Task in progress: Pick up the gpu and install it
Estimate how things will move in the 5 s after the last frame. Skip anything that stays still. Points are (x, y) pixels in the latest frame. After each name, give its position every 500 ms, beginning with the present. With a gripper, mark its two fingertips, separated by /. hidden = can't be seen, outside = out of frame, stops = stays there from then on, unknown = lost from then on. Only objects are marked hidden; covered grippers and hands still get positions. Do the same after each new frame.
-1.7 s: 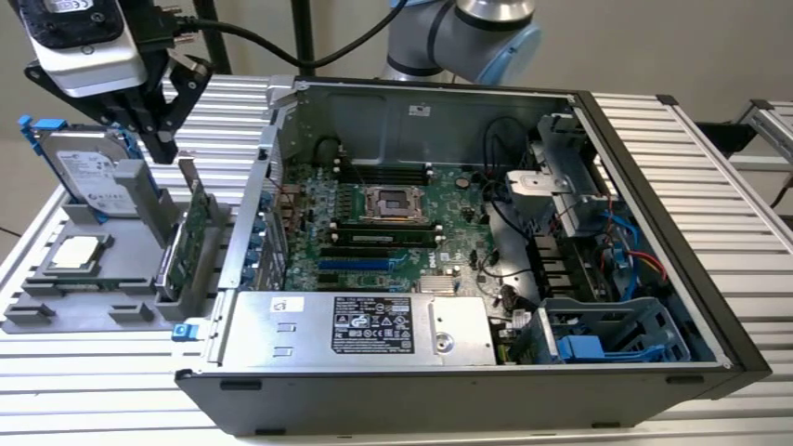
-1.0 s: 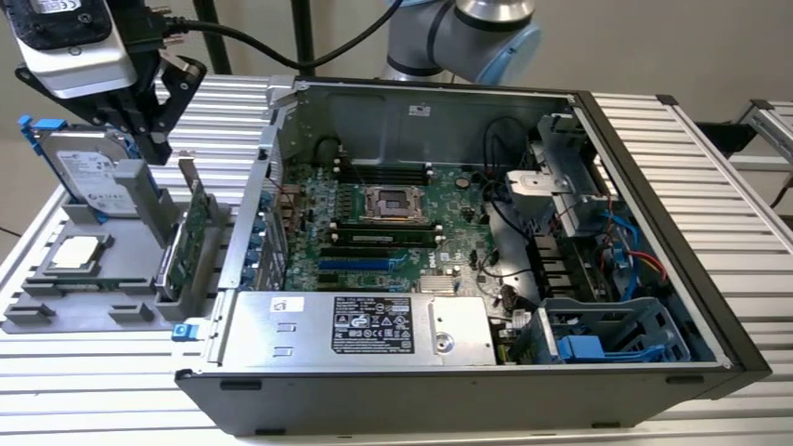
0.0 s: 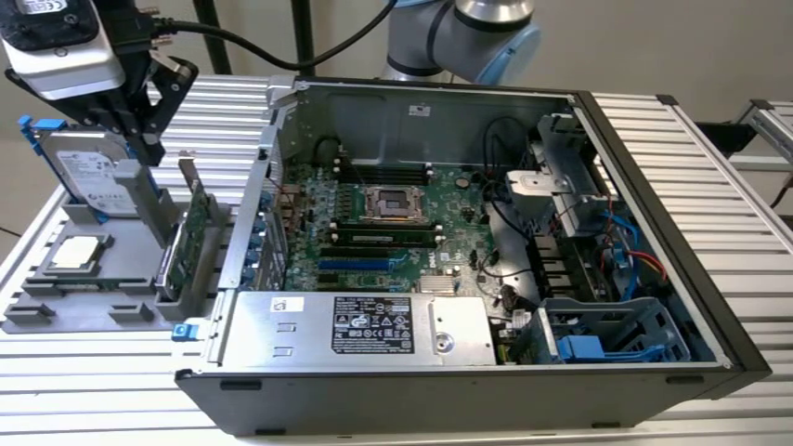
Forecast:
gripper: (153, 160)/(153, 160) (148, 160)/(148, 160) (144, 161)/(144, 161) (139, 161)/(139, 161) (133, 161)/(133, 161) (129, 161)/(129, 161) (128, 161)/(128, 161) (128, 161)/(128, 161) (167, 153)/(78, 149) (172, 152)/(70, 147) (172, 152)/(70, 147)

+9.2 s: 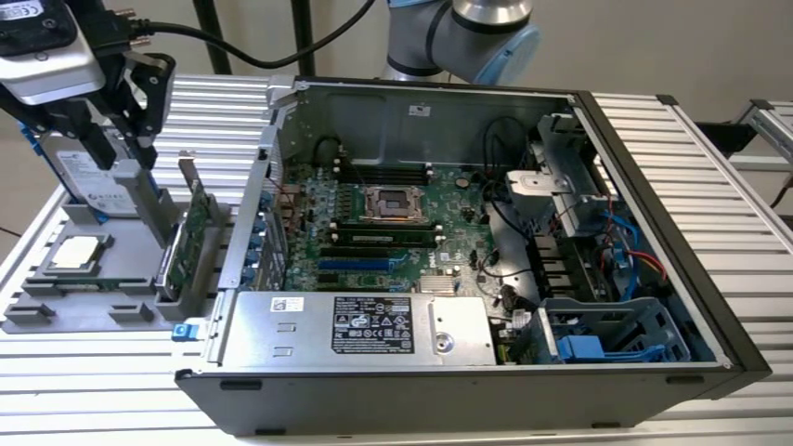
gripper: (174, 152)/(69, 153) (174, 152)/(69, 154) (174, 153)/(69, 154) (175, 153)/(70, 155) (175, 153)/(70, 155) (175, 153)/(70, 156) (175, 154)/(70, 157) (177, 159)/(74, 162) (178, 166)/(77, 168) stops

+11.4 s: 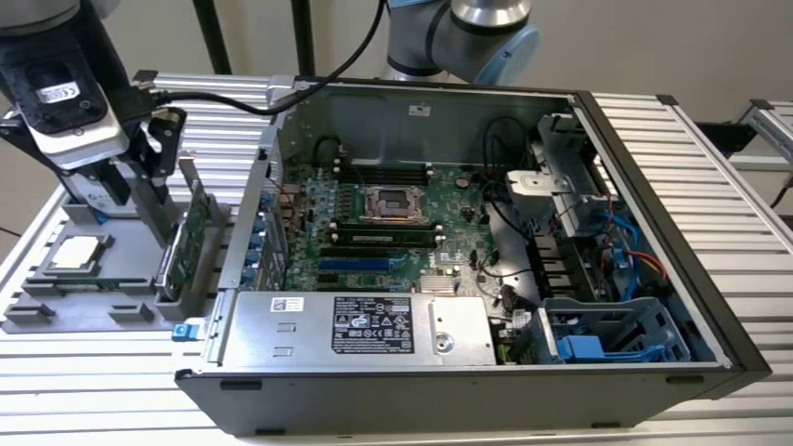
gripper: (183, 190)/(87, 192) (183, 191)/(88, 193) (184, 192)/(89, 194) (184, 193)/(89, 195) (184, 195)/(90, 196) (184, 196)/(90, 198) (185, 197)/(91, 199) (185, 200)/(92, 201) (184, 204)/(93, 203) stops

